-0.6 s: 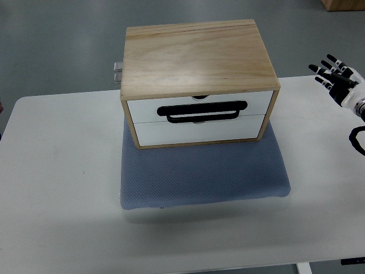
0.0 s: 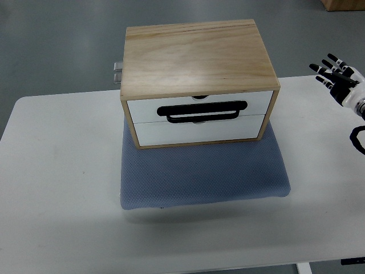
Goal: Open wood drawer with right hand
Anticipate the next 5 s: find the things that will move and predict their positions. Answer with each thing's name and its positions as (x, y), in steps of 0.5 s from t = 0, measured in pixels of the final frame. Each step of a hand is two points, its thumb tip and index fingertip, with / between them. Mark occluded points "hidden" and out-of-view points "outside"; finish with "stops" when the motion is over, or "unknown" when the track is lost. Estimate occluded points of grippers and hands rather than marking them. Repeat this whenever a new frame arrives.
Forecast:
black and white robot hand: (310, 66)/(328, 55) (312, 64)/(330, 52) (313, 61)/(332, 50) (316, 56)/(334, 44) (322, 44)/(337, 26) (319, 12)/(321, 0) (282, 15)/(272, 1) (238, 62)/(194, 17) (206, 117)/(155, 72) (190, 139)/(147, 97) (193, 144)/(157, 105)

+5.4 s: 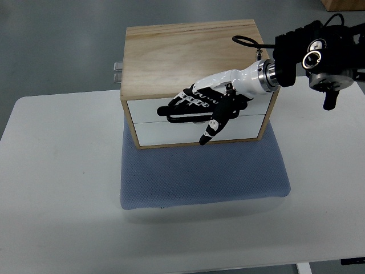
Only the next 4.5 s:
white-fronted wooden drawer with black handle: (200, 107) (200, 107) (201, 114) (204, 124) stops
black and white robot hand: (201, 143)/(168, 106) (207, 147)/(175, 110) (216, 155)/(181, 119) (231, 174)/(186, 140) (233, 145)/(184, 108) (244, 49)/(216, 25) outside outside outside (327, 9)/(318, 1)

